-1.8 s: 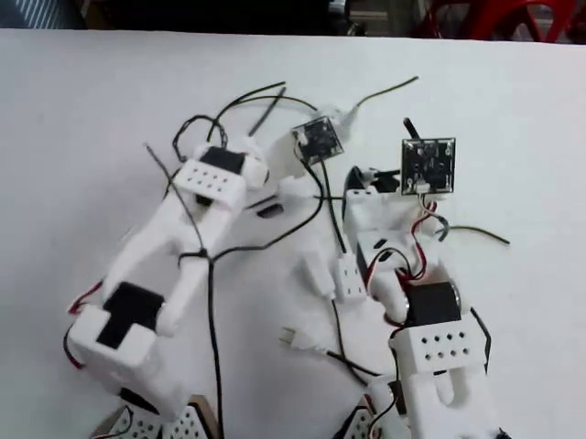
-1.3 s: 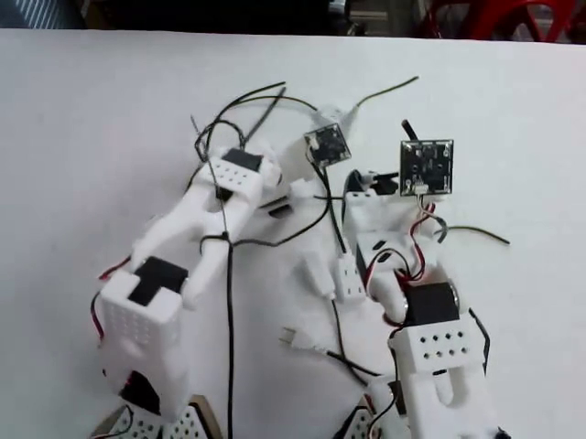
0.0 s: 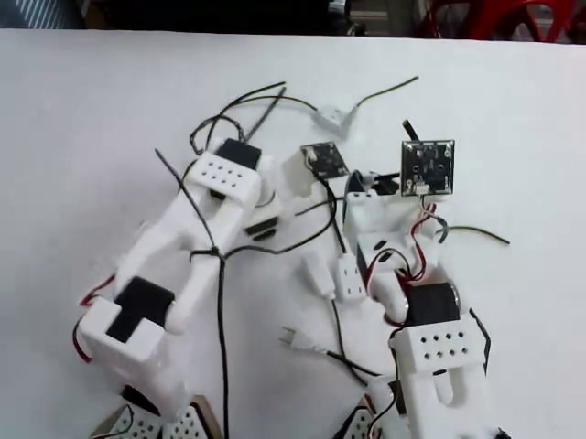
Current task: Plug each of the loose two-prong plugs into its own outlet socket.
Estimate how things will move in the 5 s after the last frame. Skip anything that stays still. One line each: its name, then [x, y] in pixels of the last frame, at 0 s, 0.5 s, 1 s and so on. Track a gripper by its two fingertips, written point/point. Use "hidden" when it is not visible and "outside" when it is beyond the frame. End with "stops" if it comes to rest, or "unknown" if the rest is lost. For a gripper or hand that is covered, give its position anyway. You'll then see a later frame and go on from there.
white socket with black cord: [276, 219] [268, 226] [261, 233] [254, 240] [255, 239] [256, 238] [257, 238] [257, 237] [258, 237] [257, 235] [255, 233]
white two-prong plug with cord: [366, 183] [363, 184] [360, 184] [357, 185] [316, 199] [274, 213] [241, 224] [241, 224] [241, 224] [239, 225] [238, 228]
left gripper: [274, 233]/[269, 209] [263, 226]/[255, 203] [252, 220]/[240, 198] [241, 213]/[225, 192] [216, 227]/[201, 213] [191, 242]/[177, 235] [171, 253]/[157, 252] stops
right gripper: [354, 170]/[372, 172] [352, 172]/[370, 174] [349, 174]/[367, 176] [346, 176]/[365, 177] [303, 197]/[322, 194] [260, 219]/[279, 211] [226, 237]/[244, 224] [226, 235]/[244, 223] [226, 234]/[244, 223] [228, 236]/[245, 224] [231, 241]/[246, 226]

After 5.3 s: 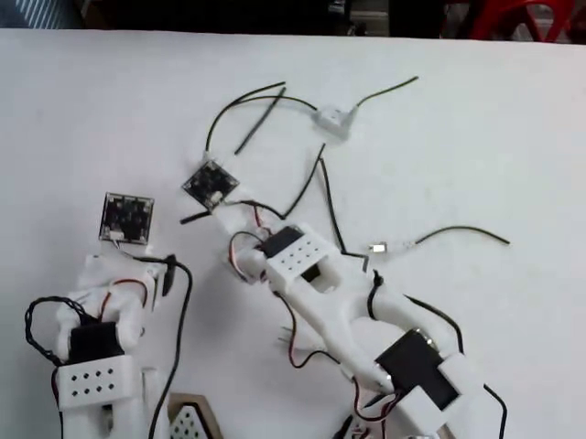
white socket with black cord: [255, 232] [256, 216] [256, 199] [256, 192] stops
white two-prong plug with cord: [238, 230] [239, 216] [240, 201] [240, 195] stops
white two-prong plug with cord: [397, 247] [397, 247] [397, 247] [397, 247] [397, 247] [396, 245] [394, 240] [391, 235] [391, 231] [393, 228] [394, 227]
right gripper: [232, 242]/[247, 227] [239, 231]/[256, 214] [247, 220]/[266, 201] [304, 225]/[325, 211] [366, 233]/[391, 230] [378, 231]/[406, 237] [377, 228]/[404, 236] [375, 226]/[401, 235] [377, 223]/[400, 233] [381, 221]/[401, 230] [382, 219]/[401, 227]

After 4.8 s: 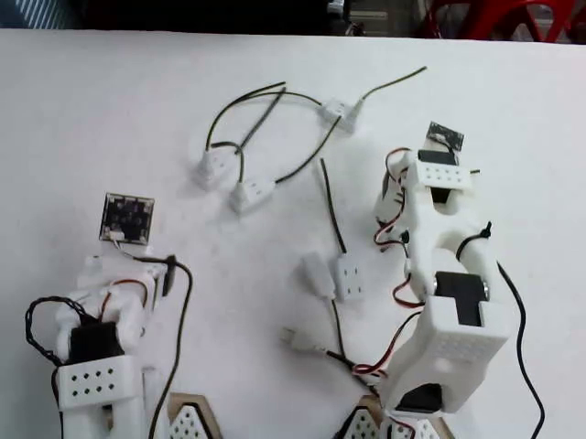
white two-prong plug with cord: [394, 227] hidden hidden [351, 233] [278, 271] [269, 282] [315, 254] [388, 219] [412, 217] [425, 218] [425, 219]
left gripper: [172, 254]/[158, 252] [172, 254]/[158, 252] [172, 254]/[158, 252] [174, 248]/[162, 247] [194, 226]/[188, 226] [249, 236]/[245, 232] [250, 251]/[247, 247] [267, 282]/[264, 278] [296, 289]/[292, 283] [326, 289]/[317, 278] [329, 286]/[306, 273]
right gripper: [382, 219]/[401, 228] [383, 219]/[401, 227] [381, 212]/[399, 217] [338, 236]/[357, 230] [267, 271]/[284, 262] [253, 281]/[271, 271] [300, 249]/[319, 243] [375, 211]/[396, 214] [403, 207]/[422, 214] [415, 210]/[434, 218] [414, 211]/[434, 219]

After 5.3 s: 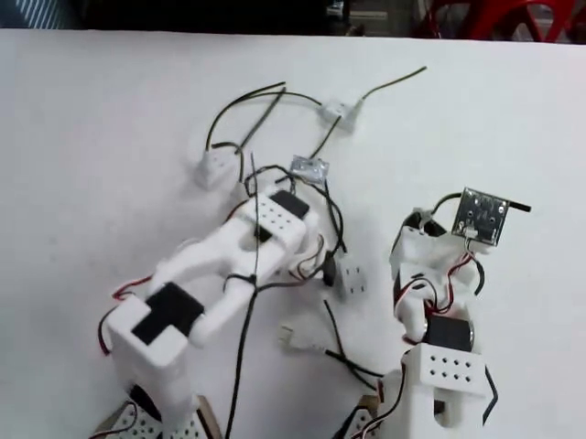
white socket with black cord: [312, 277] [291, 290] [283, 296] [284, 296] [286, 296] [266, 282] [241, 264] [219, 254] stops
white two-prong plug with cord: [305, 341] [303, 340] [302, 340] [302, 341] [301, 341] [300, 337] [300, 332] stops
left gripper: [331, 284]/[300, 271] [304, 284]/[288, 269] [294, 278]/[286, 263] [295, 290]/[290, 268] [296, 316]/[292, 282] [279, 302]/[271, 270] [259, 279]/[243, 251] [234, 258]/[215, 234] [211, 252]/[198, 224] [212, 284]/[208, 247] [217, 279]/[211, 244]

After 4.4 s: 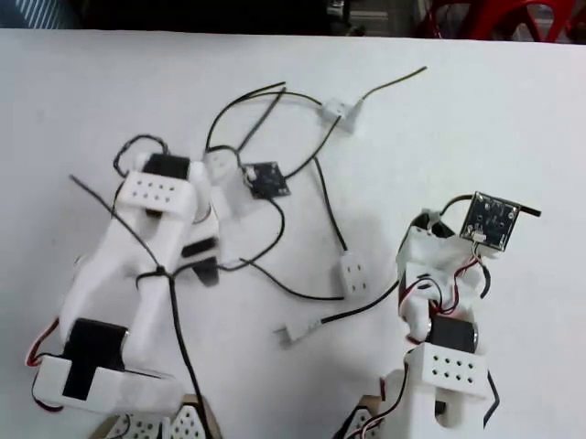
white two-prong plug with cord: [432, 220] [432, 220] [432, 220] [432, 220] [432, 220] [403, 222] [303, 244] [232, 256] [221, 255] stops
white socket with black cord: [215, 255] [218, 254] [221, 253] [223, 252] [226, 242] [225, 251] stops
left gripper: [211, 285]/[207, 247] [216, 280]/[211, 245] [220, 274]/[214, 243] [224, 269]/[218, 241] [236, 256]/[219, 232] [213, 231]/[193, 216] [164, 243]/[138, 237] [141, 250]/[115, 249] stops
right gripper: [422, 213]/[442, 222] [422, 213]/[442, 222] [422, 213]/[442, 222] [422, 213]/[442, 222] [422, 213]/[442, 222] [392, 215]/[413, 221] [286, 235]/[307, 230] [218, 254]/[237, 243] [208, 255]/[227, 245] [207, 254]/[225, 243] [208, 260]/[227, 248]

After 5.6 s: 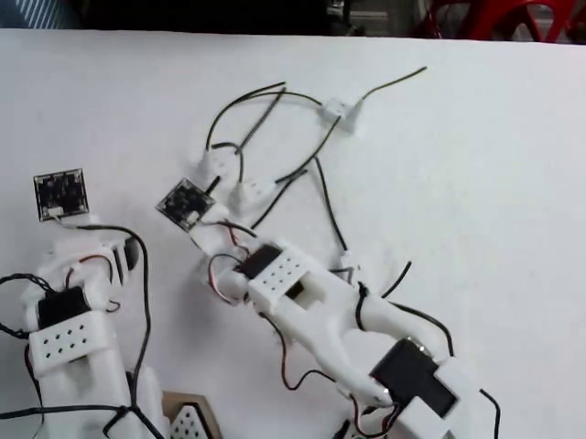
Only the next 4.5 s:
white socket with black cord: [256, 192] [255, 184] [253, 177] stops
white two-prong plug with cord: [240, 195] [234, 182] [229, 170] stops
white two-prong plug with cord: [212, 254] [201, 221] [190, 188] stops
white socket with black cord: [225, 252] [219, 226] [212, 200] [214, 204] stops
white two-prong plug with cord: [300, 329] [300, 329] [300, 329] [300, 329] [300, 329] [300, 329] [300, 329] [300, 329] [306, 328] [315, 327]
white socket with black cord: [354, 273] [354, 273] [354, 273] [354, 273] [354, 273] [354, 273] [354, 273] [354, 273] [349, 269] [340, 263]
right gripper: [202, 264]/[221, 250] [205, 221]/[224, 209] [208, 178]/[228, 167] [257, 240]/[281, 226] [292, 293]/[318, 279] [301, 315]/[332, 306] [319, 306]/[352, 305] [330, 306]/[360, 306] [333, 300]/[358, 299] [339, 285]/[358, 285]

